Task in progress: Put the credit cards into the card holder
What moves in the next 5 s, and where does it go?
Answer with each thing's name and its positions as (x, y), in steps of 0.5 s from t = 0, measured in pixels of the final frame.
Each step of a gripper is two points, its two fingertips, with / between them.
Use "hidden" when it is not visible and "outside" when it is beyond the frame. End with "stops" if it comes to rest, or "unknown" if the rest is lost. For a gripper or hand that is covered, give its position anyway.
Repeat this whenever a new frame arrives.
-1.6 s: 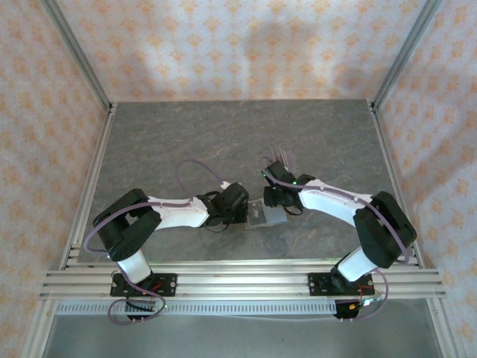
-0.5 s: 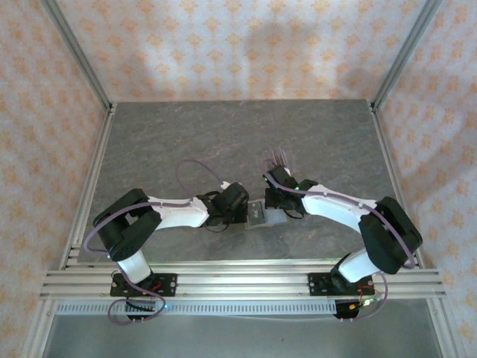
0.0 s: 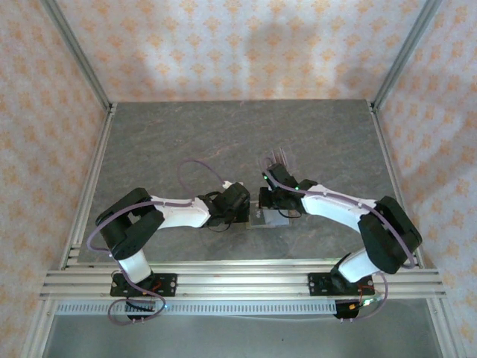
white credit card: (282, 160) (282, 160) (282, 160) (282, 160) hidden (282, 160) (282, 160) (284, 153) (283, 183) (274, 207) (272, 206)
robot's left gripper: (246, 213)/(246, 213) (245, 214)/(245, 214) (227, 219)/(235, 218) (238, 212)/(249, 213) (241, 214)/(250, 215) stops
robot's right gripper: (262, 200)/(264, 201) (252, 200)/(260, 202) (255, 209)/(255, 209) (263, 183)/(271, 184) (278, 157)/(289, 157) (281, 152)/(287, 151) (285, 153)/(285, 153) (291, 141)/(291, 141) (287, 181)/(287, 181) (278, 204)/(278, 204) (276, 199)/(276, 199)

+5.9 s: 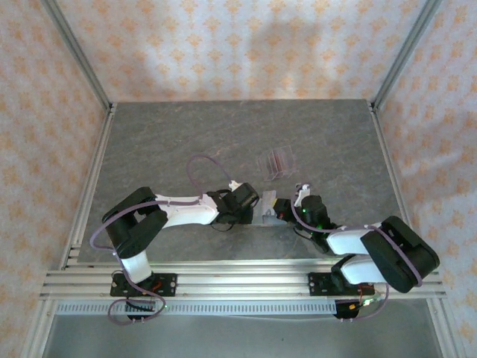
white credit card: (269, 204) (269, 207) (268, 210) (268, 213) (265, 212) (262, 212) (260, 211) (259, 215) stops
robot's right gripper: (274, 201)/(274, 201) (273, 205)/(273, 205) (273, 211)/(273, 211) (274, 213)/(274, 213) (271, 211)/(271, 211) (264, 210)/(264, 210) (261, 209)/(263, 209) (265, 212)/(271, 213) (270, 213)/(270, 213) (266, 216)/(266, 216) (265, 212)/(268, 212)

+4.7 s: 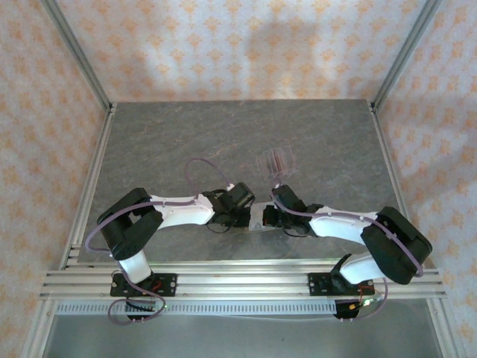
robot's right gripper: (265, 216)/(265, 216) (266, 205)/(272, 205) (270, 206)/(279, 206) (272, 207)/(274, 207) (272, 205)/(272, 205) (256, 207)/(265, 207) (257, 203)/(268, 206) (274, 192)/(280, 193) (279, 200)/(288, 202) stops

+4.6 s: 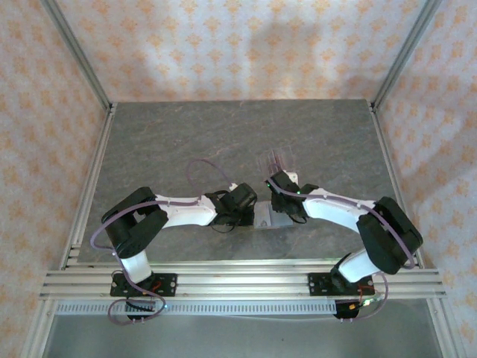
robot's right gripper: (279, 201)/(288, 202) (277, 201)/(286, 201) (278, 203)/(280, 203) (277, 200)/(281, 200) (277, 203)/(283, 203) (278, 202)/(286, 201) (278, 203)/(281, 203) (275, 205)/(275, 205) (262, 205)/(262, 205) (274, 199)/(282, 199) (276, 204)/(285, 204)

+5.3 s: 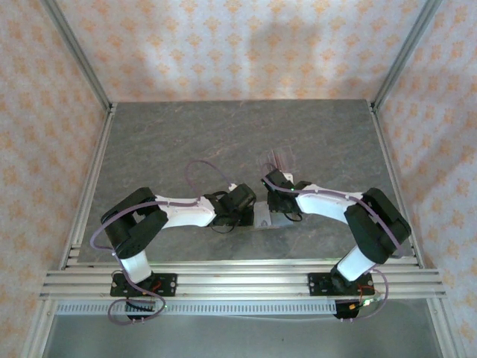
robot's left gripper: (249, 220)/(250, 220) (249, 219)/(251, 219) (249, 219)/(251, 219) (249, 219)/(251, 219) (249, 218)/(252, 218) (245, 220)/(249, 220) (232, 223)/(241, 223) (235, 217)/(247, 218) stops
robot's right gripper: (276, 203)/(282, 203) (276, 202)/(276, 202) (262, 202)/(266, 203) (253, 201)/(262, 204) (261, 190)/(271, 192) (260, 210)/(262, 210) (268, 178)/(276, 180) (267, 146)/(274, 146) (264, 137)/(268, 137) (268, 143)/(272, 143) (269, 146)/(271, 146)

